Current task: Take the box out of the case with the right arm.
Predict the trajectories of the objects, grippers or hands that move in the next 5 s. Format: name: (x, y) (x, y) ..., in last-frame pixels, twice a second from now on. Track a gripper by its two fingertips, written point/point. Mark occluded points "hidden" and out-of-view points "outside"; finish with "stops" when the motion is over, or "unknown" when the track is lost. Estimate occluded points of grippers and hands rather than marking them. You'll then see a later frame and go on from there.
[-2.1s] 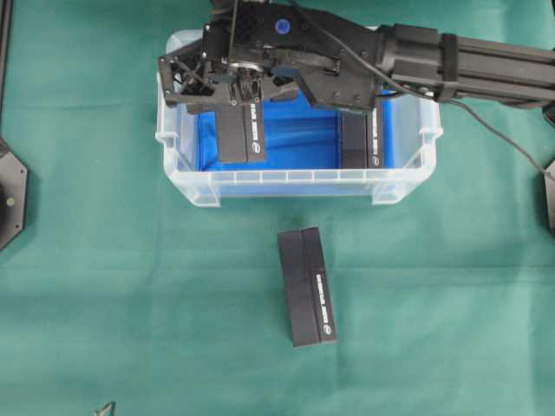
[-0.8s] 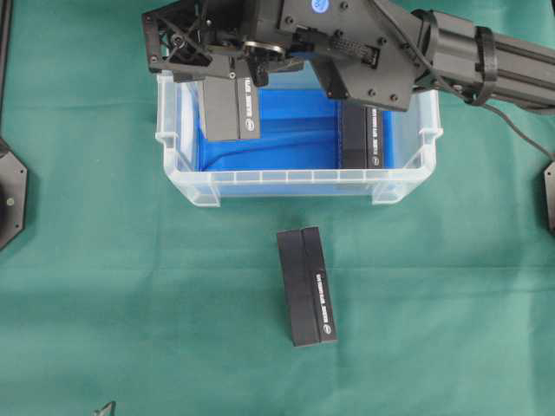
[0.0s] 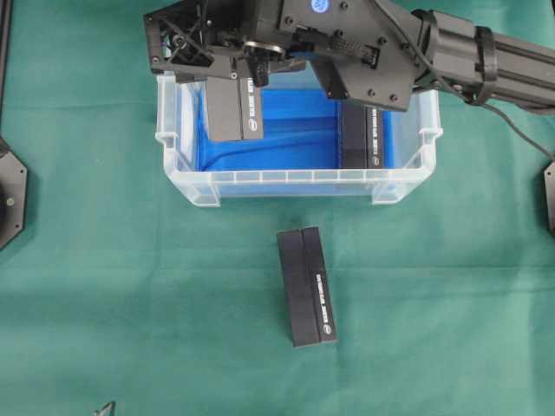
black box with white lettering: (232, 74) (233, 74) (233, 74) (234, 84) (234, 107) (235, 131) (236, 182) (237, 270) (238, 287) stops
robot's right gripper: (198, 46)/(255, 48) (198, 47)/(255, 48) (198, 47)/(255, 48) (198, 46)/(255, 48) (199, 46)/(255, 48) (201, 76)/(258, 76) (199, 156)/(258, 156) (207, 254)/(267, 250) (210, 271)/(270, 266) stops

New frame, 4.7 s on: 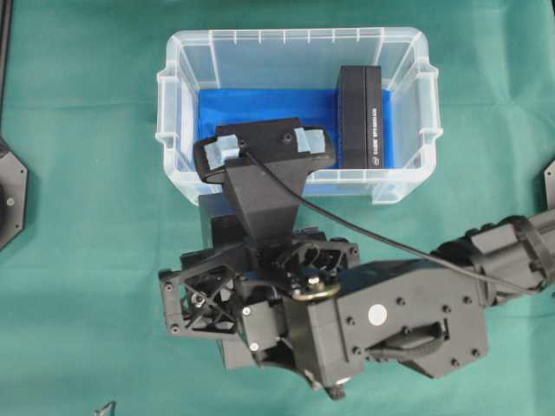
black box with white lettering: (237, 281) (238, 290) (237, 297) (236, 300) (231, 289) stops
robot's right gripper: (209, 264)/(269, 260) (212, 269)/(267, 267) (214, 286)/(261, 285) (213, 292)/(259, 293) (205, 292)/(266, 293) (201, 278)/(266, 279) (195, 260)/(265, 261) (227, 251)/(297, 252) (300, 244)/(373, 241) (428, 228)/(502, 225) (477, 216)/(548, 212)

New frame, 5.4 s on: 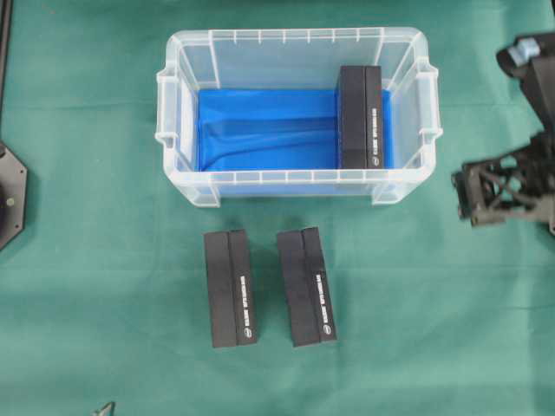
robot's right gripper: (470, 189)/(541, 185) (464, 95)/(532, 91) (465, 85)/(532, 82) (446, 88)/(512, 86) (345, 82)/(409, 77) (335, 86)/(401, 82) stops

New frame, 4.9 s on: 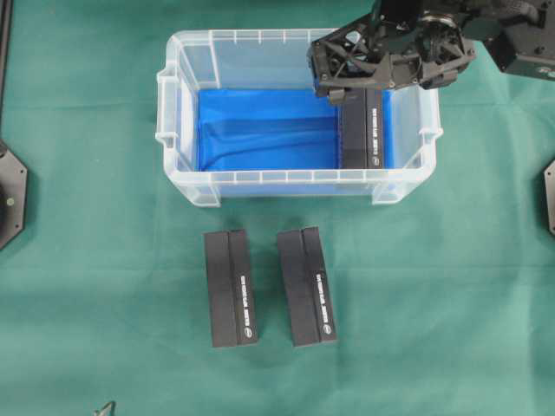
black box with white lettering: (361, 118) (361, 118) (361, 118) (361, 118) (361, 118) (363, 117) (370, 107) (379, 93) (388, 83) stops
robot's right gripper: (336, 88)/(402, 83) (342, 99)/(405, 96) (336, 117)/(394, 115) (330, 123)/(387, 121) (339, 123)/(380, 123) (339, 124)/(381, 124) (347, 93)/(392, 93) (355, 59)/(407, 59) (362, 55)/(416, 54) stops

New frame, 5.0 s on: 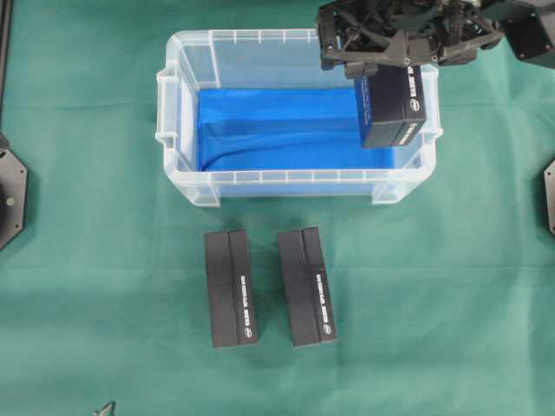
black box with white lettering: (388, 81) (392, 87) (397, 93) (400, 138) (411, 236) (414, 252) (398, 267) (384, 281) (385, 283) (385, 289) (385, 289)
robot's right gripper: (363, 53)/(417, 52) (362, 54)/(417, 52) (370, 61)/(425, 59) (373, 129)/(429, 126) (386, 231)/(444, 228) (391, 247)/(449, 244) (376, 271)/(425, 269) (367, 275)/(410, 274) (369, 278)/(412, 278) (360, 278)/(420, 278) (365, 269)/(430, 269)

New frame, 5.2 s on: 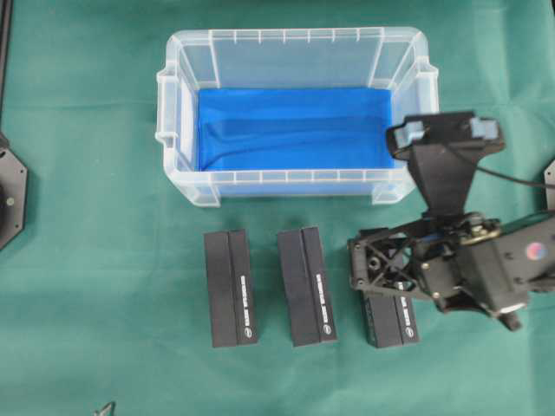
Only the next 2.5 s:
robot's right gripper: (381, 249)/(451, 251) (387, 238)/(461, 238) (437, 222)/(511, 225) (510, 213)/outside (501, 192)/outside (495, 108)/outside

